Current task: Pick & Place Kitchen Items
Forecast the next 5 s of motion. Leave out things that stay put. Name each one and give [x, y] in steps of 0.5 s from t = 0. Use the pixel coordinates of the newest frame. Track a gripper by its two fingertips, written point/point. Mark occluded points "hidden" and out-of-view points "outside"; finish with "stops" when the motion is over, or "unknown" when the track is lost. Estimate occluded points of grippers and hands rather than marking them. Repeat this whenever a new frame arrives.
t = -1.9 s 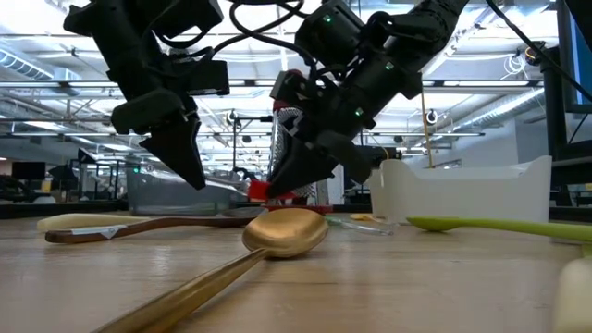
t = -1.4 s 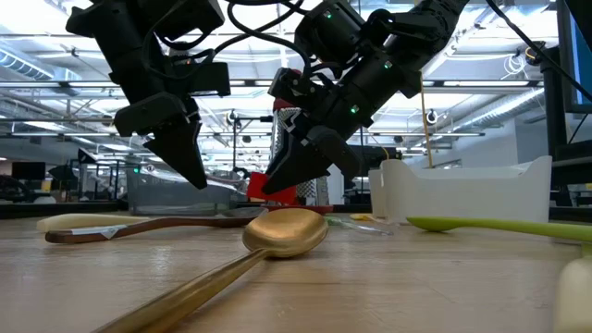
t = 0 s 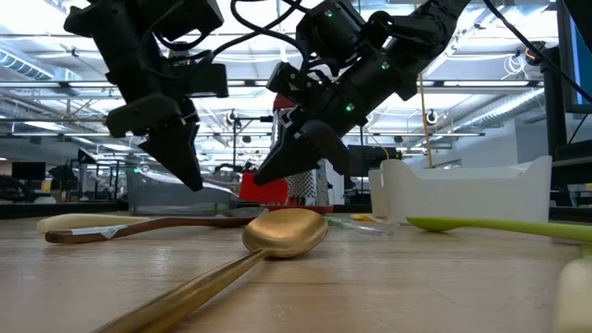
red spatula with clear handle: [217, 184] [216, 178] [214, 172] [192, 132] [187, 133] [189, 145] [189, 171] [186, 199] [186, 205] stops
robot's left gripper: [208, 187]/[208, 187] [218, 182]/[218, 182] [195, 177]/[195, 177] [178, 141]/[178, 142] [176, 135]/[176, 136] [171, 149]/[171, 150] [185, 166]/[185, 167] [179, 190]/[180, 192] [178, 188]/[179, 191] [179, 178]/[180, 182] [194, 143]/[197, 143]
robot's right gripper: [257, 171]/[257, 171] [253, 163]/[253, 162] [237, 145]/[238, 141] [235, 142]/[236, 138] [234, 140]/[235, 137] [234, 140]/[235, 137] [239, 149]/[240, 146] [243, 155]/[244, 152] [245, 157]/[245, 154] [252, 163]/[254, 159] [274, 180]/[279, 176]

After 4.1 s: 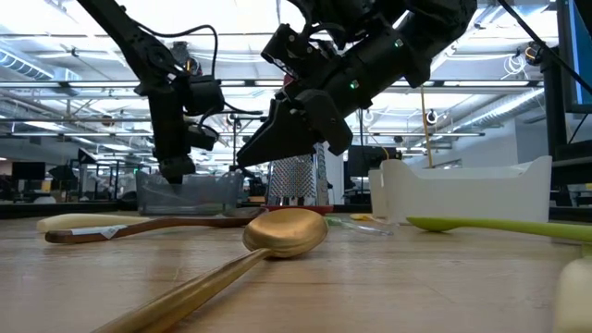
green spatula with clear handle: [356, 227] [356, 227] [356, 227] [356, 227] [356, 227] [356, 227] [356, 227] [356, 227] [356, 227] [356, 227] [344, 225]
white plastic bin: [461, 193] [461, 193] [461, 193] [461, 193] [461, 193] [461, 193] [461, 193] [461, 193] [461, 193] [452, 177] [463, 175]
robot's left gripper: [178, 187]/[179, 191] [181, 170]/[183, 173] [194, 141]/[198, 141] [198, 139]/[202, 139] [199, 139]/[202, 139] [198, 139]/[201, 140] [198, 139]/[200, 140] [198, 139]/[201, 140] [198, 139]/[201, 140] [199, 139]/[202, 139] [204, 136]/[207, 136]
robot's right gripper: [245, 157]/[245, 154] [259, 169]/[261, 165] [274, 181]/[280, 175] [286, 151]/[296, 152] [263, 120]/[274, 127] [223, 43]/[231, 55] outside/[221, 14] [242, 27]/[253, 41] [306, 151]/[320, 157] [314, 194]/[330, 197] [340, 216]/[354, 215]

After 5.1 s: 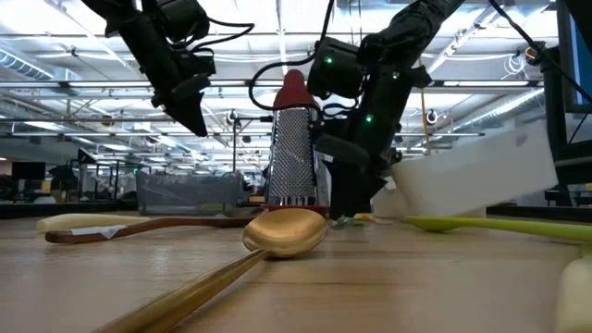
green spatula with clear handle: [340, 225] [343, 224] [346, 224] [344, 224] [338, 224] [339, 224] [338, 223] [337, 223] [329, 223] [319, 222] [303, 216]
white plastic bin: [466, 176] [469, 186] [472, 193] stops
robot's right gripper: [344, 216]/[357, 215] [361, 150]/[363, 154] [354, 194]/[340, 191] [375, 216]/[357, 210] [385, 237]/[369, 232] [368, 234]/[366, 233] [376, 207]/[359, 204] [377, 226]/[352, 216] [370, 228]/[349, 222] [385, 245]/[367, 241] [361, 239]/[357, 238]

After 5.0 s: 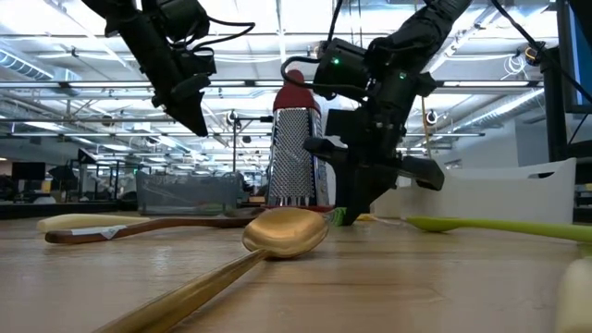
green spatula with clear handle: [303, 216] [289, 169] [285, 166] [285, 166] [285, 167] [285, 168] [247, 183] [202, 136] [185, 130] [201, 168] [191, 195]
robot's left gripper: [205, 135]/[207, 136] [211, 133]/[213, 132] [229, 126]/[228, 123] [262, 145]/[260, 145] [263, 165]/[261, 167] [261, 168]/[261, 168] [223, 180]/[223, 180] [176, 134]/[176, 134] [165, 122]/[164, 123] [189, 160]/[189, 160] [180, 181]/[177, 187]
robot's right gripper: [361, 239]/[357, 238] [323, 185]/[320, 184] [319, 181]/[319, 181] [320, 182]/[320, 182] [321, 183]/[321, 182] [321, 183]/[321, 182] [321, 183]/[321, 182] [319, 181]/[319, 180] [311, 176]/[312, 175] stops

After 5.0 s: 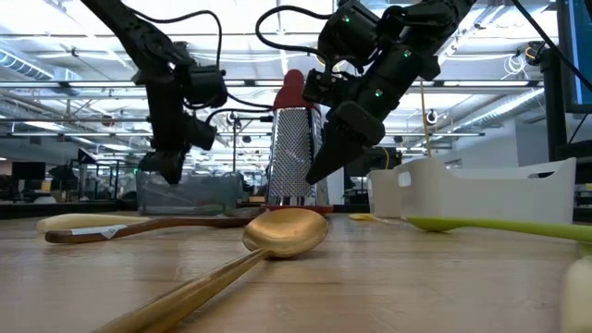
white plastic bin: [472, 193] [472, 193] [472, 193] [472, 193] [472, 193] [475, 193] [489, 194] stops
robot's left gripper: [180, 181]/[177, 187] [184, 163]/[185, 169] [168, 197]/[167, 203] [178, 177]/[179, 182] [185, 131]/[190, 130] [187, 126]/[192, 125] stops
robot's right gripper: [313, 177]/[313, 176] [312, 176]/[312, 176] [313, 177]/[313, 176] [313, 177]/[313, 176] [323, 180]/[330, 178] [349, 193]/[361, 192] [366, 200]/[380, 199] [360, 203]/[374, 203] [357, 181]/[372, 183] [358, 171]/[373, 171] [355, 198]/[374, 196]

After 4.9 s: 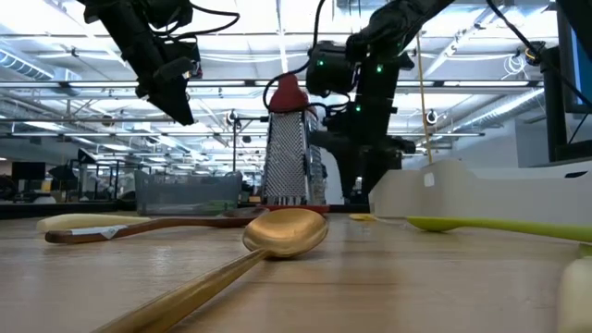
yellow spatula with clear handle: [374, 219] [374, 219] [372, 218] [370, 218] [340, 180] [303, 133] [270, 94] [254, 84] [237, 73] [224, 65] [226, 68]
robot's left gripper: [189, 125]/[193, 124] [189, 125]/[193, 124] [189, 125]/[194, 124] [189, 125]/[194, 124] [196, 110]/[198, 108] [182, 65]/[182, 59] [186, 91]/[183, 82] [185, 97]/[180, 86] [206, 84]/[202, 73] [235, 85]/[229, 68] [236, 86]/[233, 74]
robot's right gripper: [356, 193]/[373, 192] [358, 206]/[379, 203] [366, 222]/[384, 220] [363, 219]/[372, 218] [333, 174]/[342, 176] [302, 107]/[309, 111] [243, 71]/[249, 79] [219, 32]/[224, 42] stops

